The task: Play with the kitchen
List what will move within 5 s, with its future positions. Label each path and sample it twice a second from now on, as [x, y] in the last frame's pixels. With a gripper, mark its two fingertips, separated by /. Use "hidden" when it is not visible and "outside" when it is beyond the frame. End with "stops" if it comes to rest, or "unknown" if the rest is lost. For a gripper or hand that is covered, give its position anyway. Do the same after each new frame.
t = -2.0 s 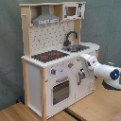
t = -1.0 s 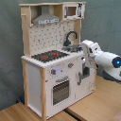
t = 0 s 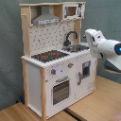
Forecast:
gripper: [84, 37]/[87, 47] [87, 34]/[91, 44] [89, 33]/[93, 43] [87, 33]/[92, 42] [85, 33]/[91, 41] [82, 35]/[89, 42] [80, 39]/[87, 45] [78, 42]/[86, 47] [76, 43]/[84, 48] [75, 43]/[84, 47] [75, 43]/[84, 46]

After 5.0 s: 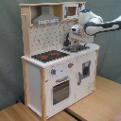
small silver pot: [74, 50] [74, 50] [74, 50] [74, 50] [74, 50] [74, 50] [74, 50] [74, 50] [74, 51] [74, 49] [74, 45]
gripper: [75, 43]/[84, 46] [75, 43]/[84, 46] [75, 44]/[84, 46] [75, 45]/[84, 46] [74, 47]/[83, 47] [73, 49]/[82, 49] [71, 51]/[80, 50] [72, 53]/[81, 52] [76, 53]/[77, 53] [77, 49]/[77, 49] [80, 44]/[80, 44]

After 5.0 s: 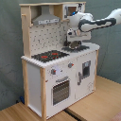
small silver pot: [74, 45] [72, 45] [69, 44] [66, 43] [62, 42] [59, 43] [55, 45] [53, 49] [51, 52] [49, 53] [48, 53]
gripper: [80, 44]/[80, 44] [78, 44]/[78, 44] [75, 44]/[75, 44] [71, 44]/[71, 44] [68, 43]/[68, 43] [64, 45]/[64, 45] [61, 47]/[61, 47] [59, 51]/[59, 51] [57, 54]/[57, 54] [54, 55]/[54, 55] [53, 55]/[53, 55]

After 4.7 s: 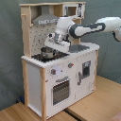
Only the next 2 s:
gripper: [54, 55]/[54, 55] [53, 55]/[53, 55] [48, 54]/[56, 57] [47, 51]/[55, 54] [48, 42]/[56, 46]

